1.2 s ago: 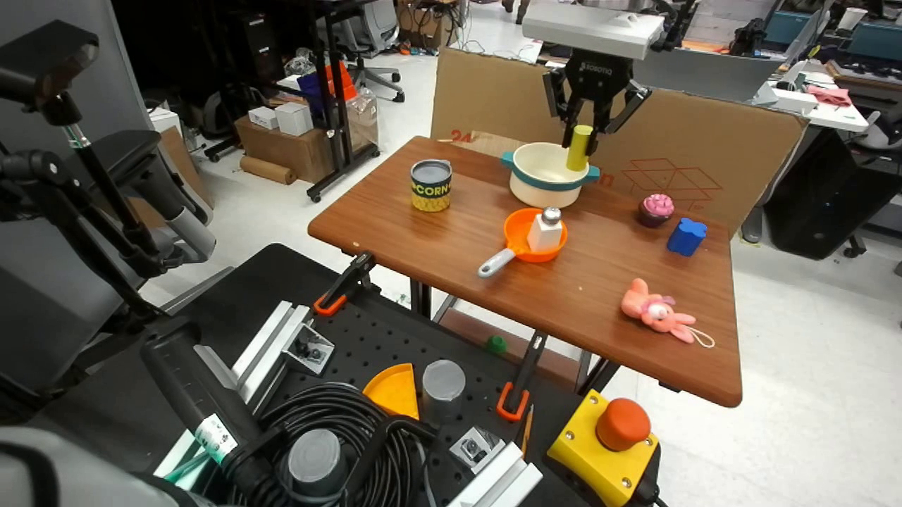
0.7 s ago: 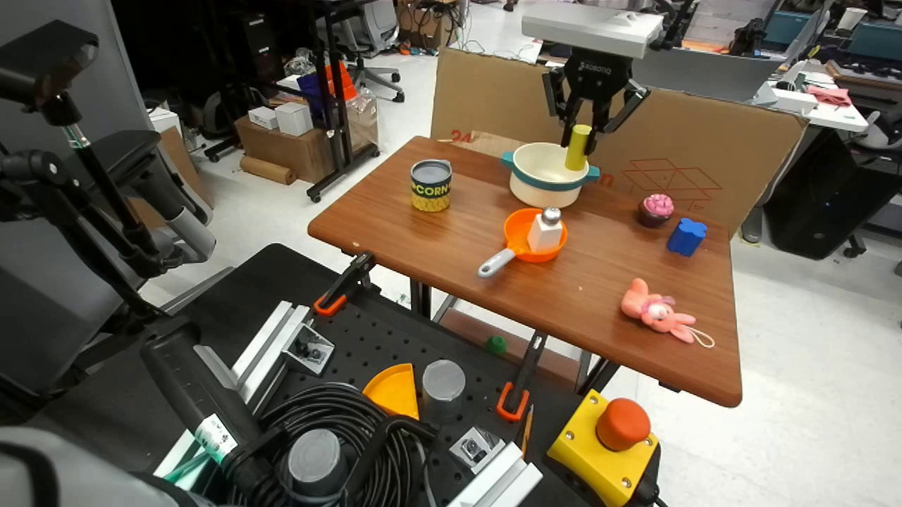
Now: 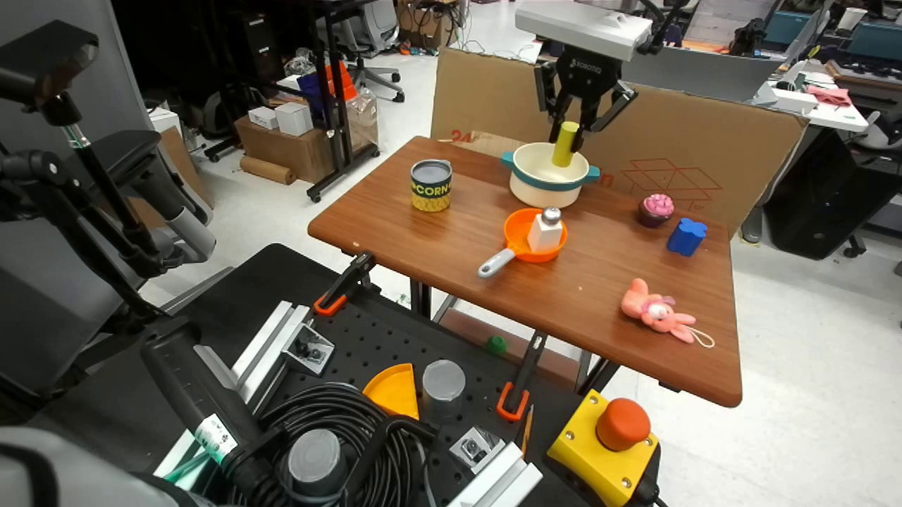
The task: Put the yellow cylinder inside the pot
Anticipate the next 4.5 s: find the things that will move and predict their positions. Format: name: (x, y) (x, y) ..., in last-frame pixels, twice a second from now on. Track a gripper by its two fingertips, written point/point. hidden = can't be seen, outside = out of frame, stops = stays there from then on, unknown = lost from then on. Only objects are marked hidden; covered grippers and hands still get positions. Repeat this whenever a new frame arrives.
yellow cylinder: (565, 144) (554, 155) (543, 166) stops
gripper: (575, 150)/(556, 142) (589, 155)/(556, 141) (604, 153)/(552, 132) (609, 153)/(556, 132) (630, 145)/(569, 128) (623, 109)/(552, 91) (612, 78)/(523, 63) (603, 42)/(496, 31) (605, 34)/(491, 24) (604, 35)/(491, 24)

